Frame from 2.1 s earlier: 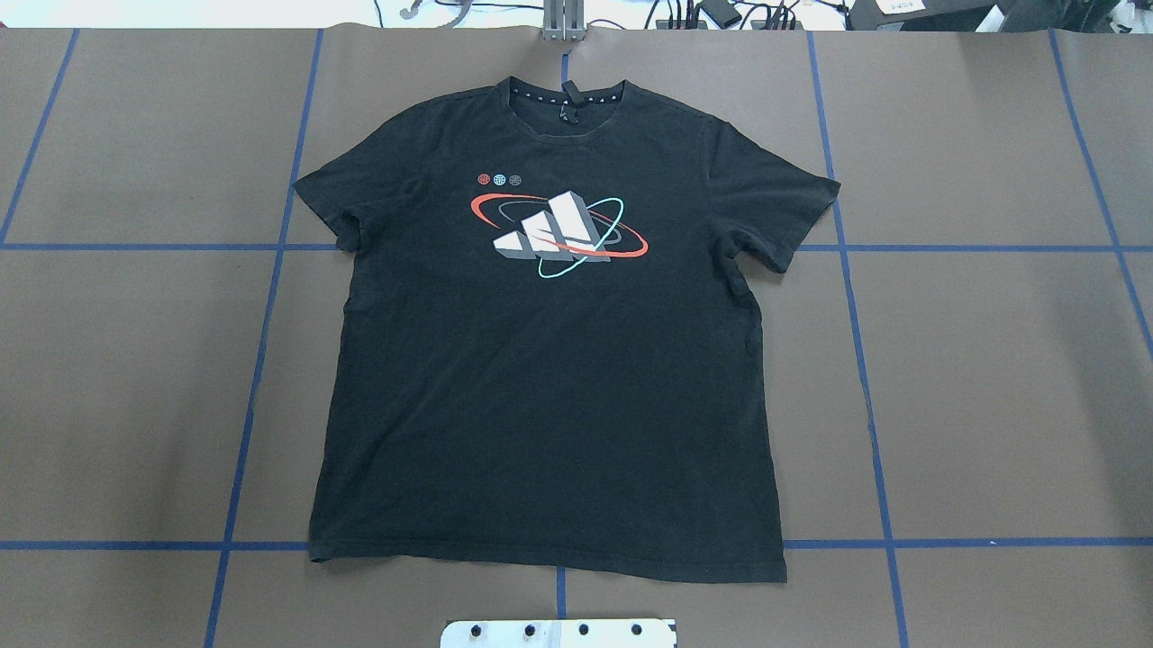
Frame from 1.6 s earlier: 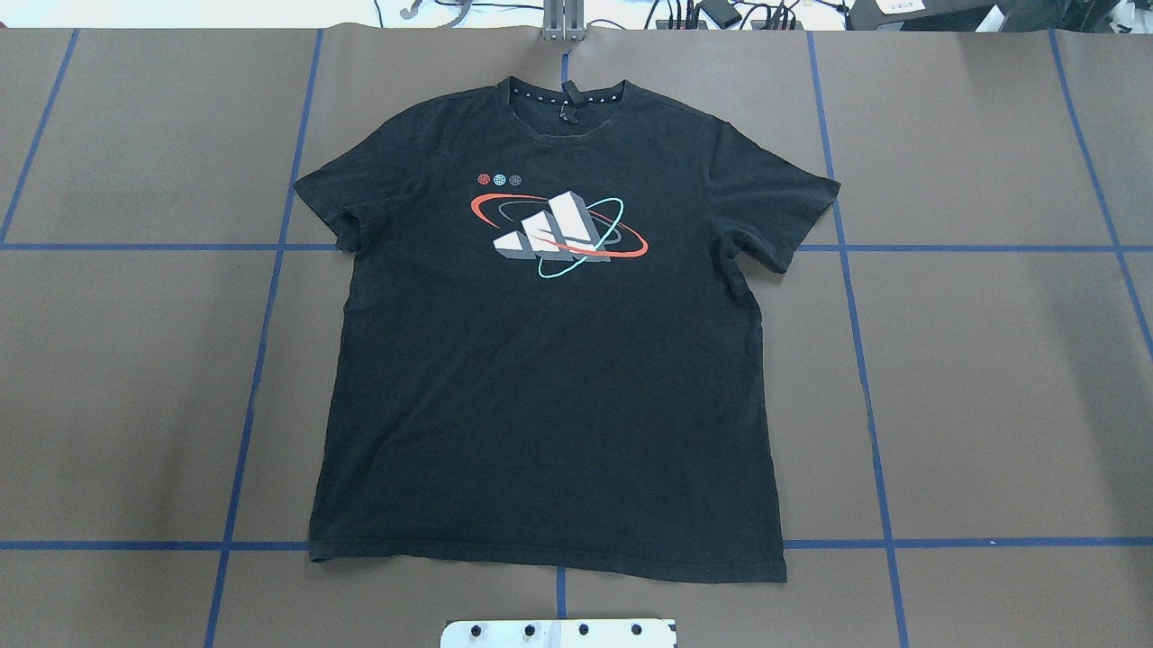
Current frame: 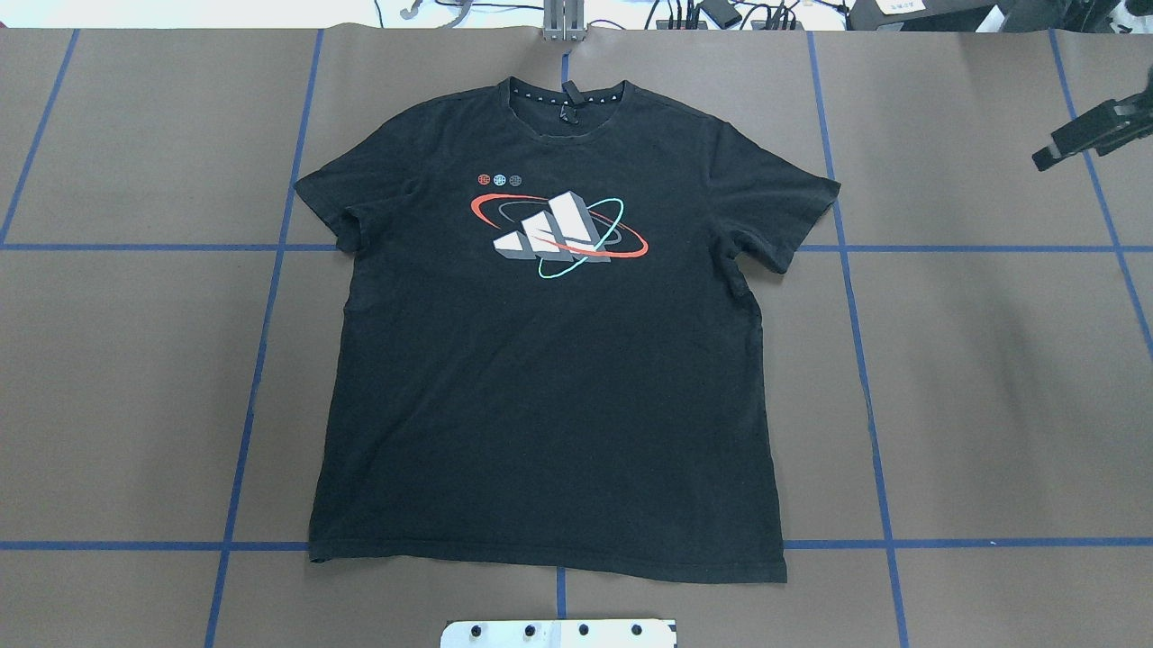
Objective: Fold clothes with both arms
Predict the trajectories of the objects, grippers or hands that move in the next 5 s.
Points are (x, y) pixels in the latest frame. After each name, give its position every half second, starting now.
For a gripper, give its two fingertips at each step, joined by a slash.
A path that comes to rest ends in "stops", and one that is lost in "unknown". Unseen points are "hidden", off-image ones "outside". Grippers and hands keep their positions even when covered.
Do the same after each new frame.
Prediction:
robot's left gripper: outside outside outside/(15, 93) outside/(26, 86) outside/(28, 83) stops
robot's right gripper: (1043, 163)/(1099, 149) (944, 158)/(995, 142) (865, 165)/(916, 149) (814, 165)/(864, 150) (803, 189)/(849, 174) (812, 195)/(843, 185) (815, 196)/(840, 188) (829, 185)/(830, 184) (819, 153)/(820, 152) (720, 147)/(721, 147) (645, 141)/(646, 141)

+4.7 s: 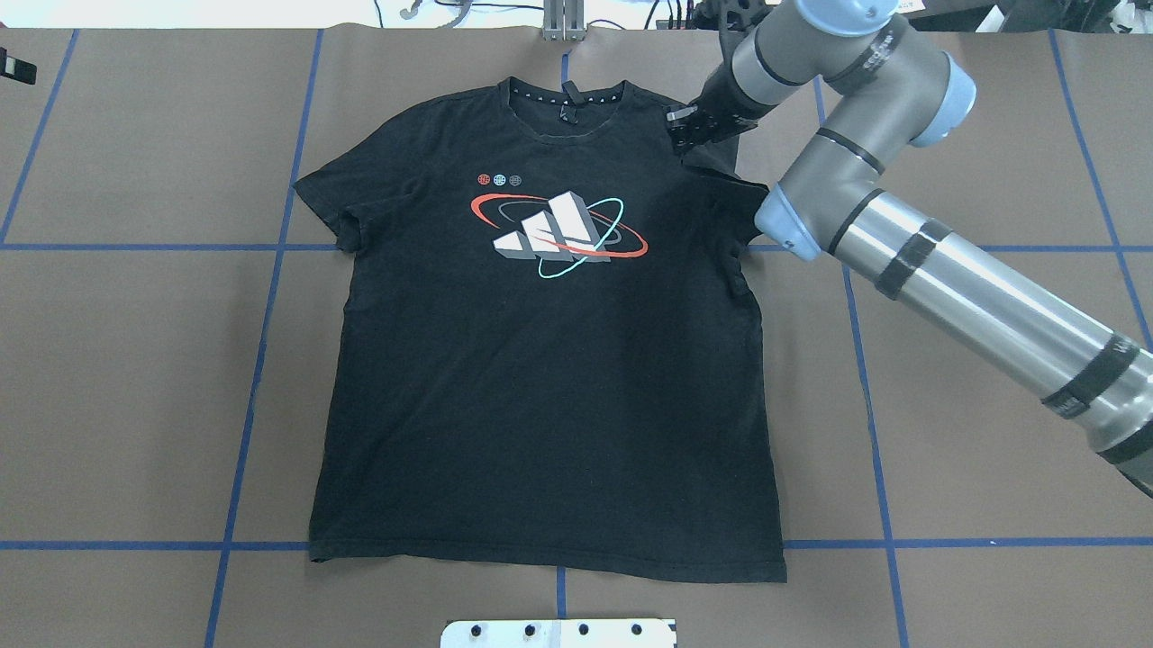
robot's right gripper: (677, 149)/(678, 149) (632, 133)/(632, 133) (608, 136)/(608, 136) (583, 125)/(617, 123) (627, 107)/(686, 110) (686, 139)/(741, 141) (694, 172)/(741, 174) (698, 183)/(735, 183) (694, 181)/(725, 181) (697, 186)/(715, 186) (700, 177)/(702, 177)

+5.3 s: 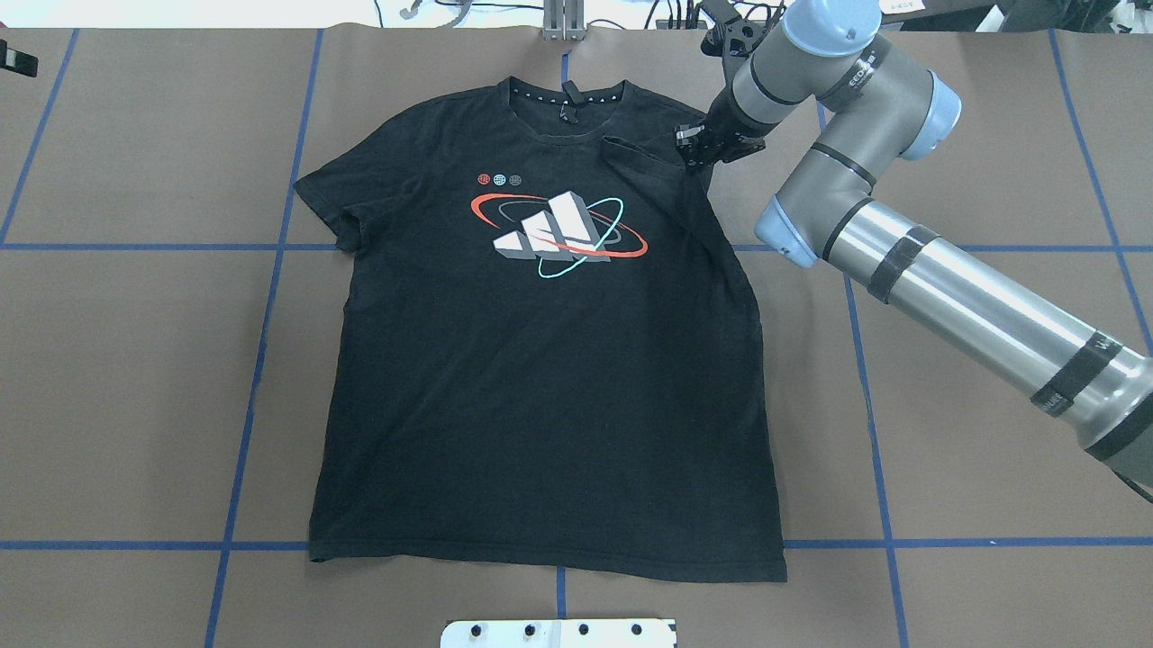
robot's left gripper: outside/(33, 69) outside/(30, 72) outside/(28, 75) outside/(31, 73) (38, 86)/(93, 92) (170, 125)/(220, 122) (231, 152)/(279, 149) (265, 155)/(310, 151) (283, 160)/(326, 156) (287, 167)/(329, 164) (290, 174)/(328, 171)
robot's right gripper: (688, 171)/(690, 171) (642, 203)/(644, 203) (619, 229)/(625, 229) (599, 227)/(639, 224) (601, 170)/(659, 176) (601, 138)/(666, 149) (604, 131)/(669, 141) (600, 134)/(666, 143) (601, 136)/(666, 145) stops

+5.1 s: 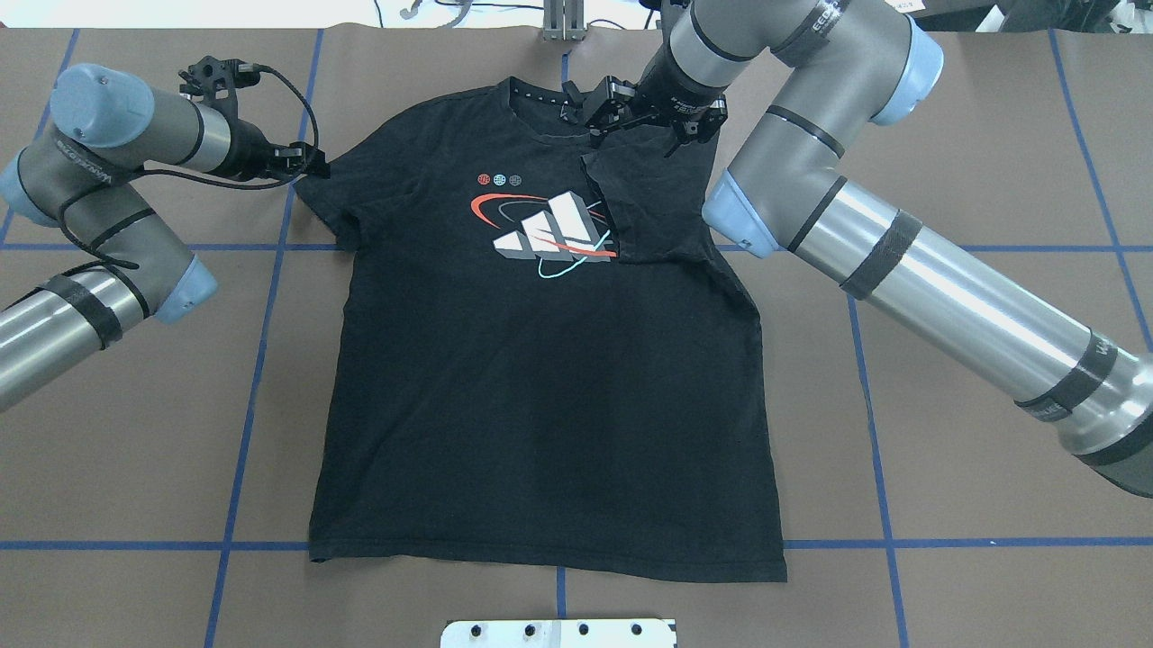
robot's left gripper: (290, 176)/(327, 174) (295, 181)/(327, 179) (297, 183)/(325, 181) (302, 184)/(319, 183) (313, 181)/(314, 181) (331, 169)/(332, 169) (402, 182)/(402, 181) (486, 190)/(487, 189) (498, 179)/(499, 179) (502, 163)/(503, 163) (495, 165)/(522, 148)
robot's right gripper: (595, 144)/(660, 152) (594, 144)/(659, 151) (594, 144)/(660, 151) (596, 144)/(661, 152) (596, 144)/(661, 152) (599, 144)/(664, 151) (605, 143)/(670, 150) (612, 138)/(677, 145) (619, 131)/(683, 140) (623, 131)/(687, 139) (629, 124)/(693, 133)

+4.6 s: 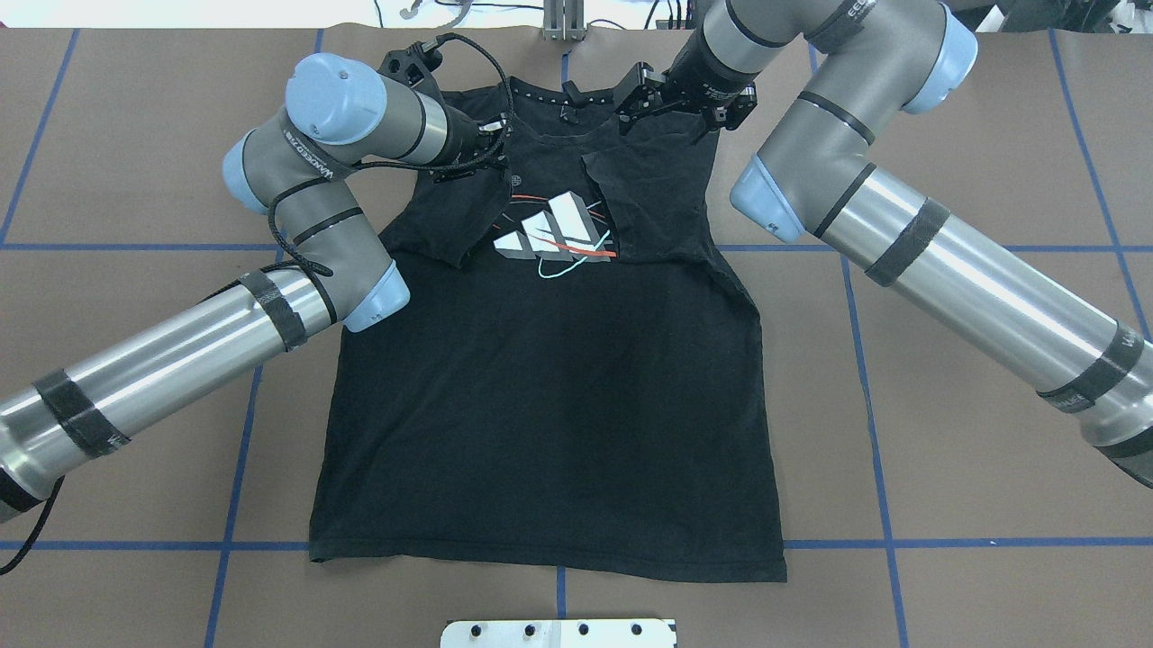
robot's left gripper: (503, 162)/(504, 162) (492, 165)/(527, 144) (479, 172)/(530, 141) (367, 223)/(416, 191) (250, 295)/(297, 263) (244, 374)/(289, 343) (276, 465)/(324, 434) (289, 519)/(342, 488) (295, 539)/(348, 509) (317, 548)/(367, 521) (315, 550)/(363, 523)
robot's right gripper: (624, 130)/(688, 139) (629, 123)/(693, 132) (642, 128)/(706, 142) (719, 182)/(781, 203) (776, 274)/(839, 293) (774, 332)/(838, 350) (783, 392)/(850, 407) (776, 411)/(843, 426) (777, 412)/(844, 427) stops

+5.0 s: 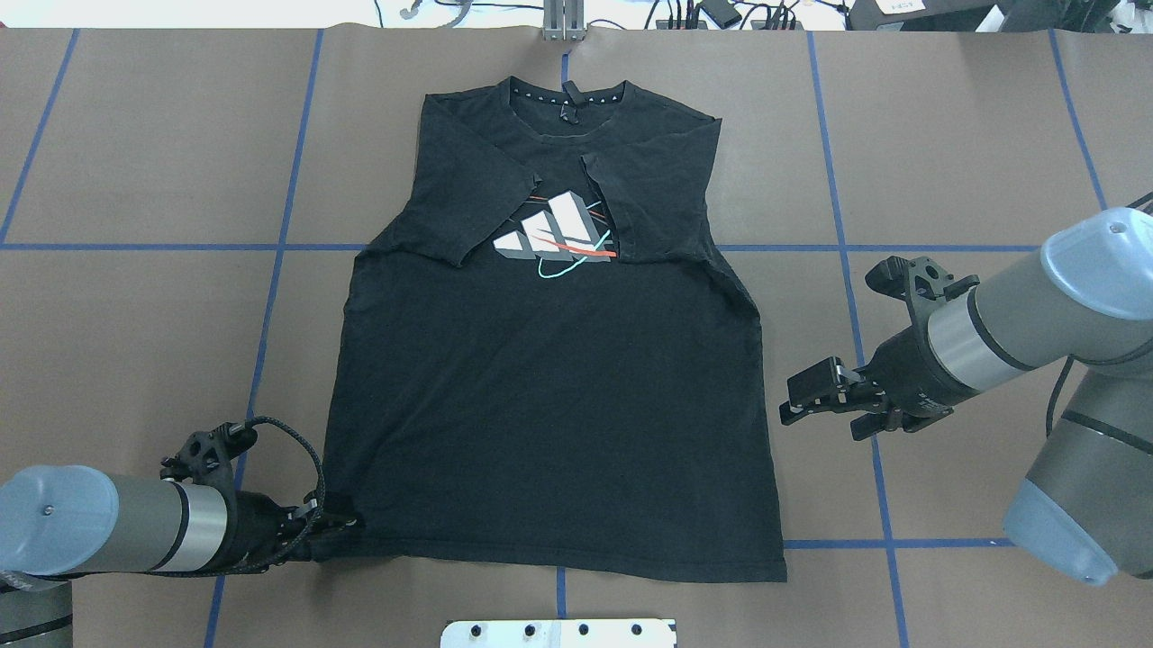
robot's left gripper: (315, 550)/(363, 523) (308, 557)/(357, 531) (311, 561)/(356, 537) (342, 553)/(344, 551) stops
robot's right gripper: (783, 418)/(849, 432) (780, 416)/(846, 431) (780, 416)/(845, 432) (781, 416)/(846, 432) (768, 429)/(834, 445) (731, 478)/(798, 490) (718, 525)/(786, 531) (723, 540)/(791, 546) (730, 547)/(798, 553) (733, 552)/(790, 555) (741, 555)/(779, 557)

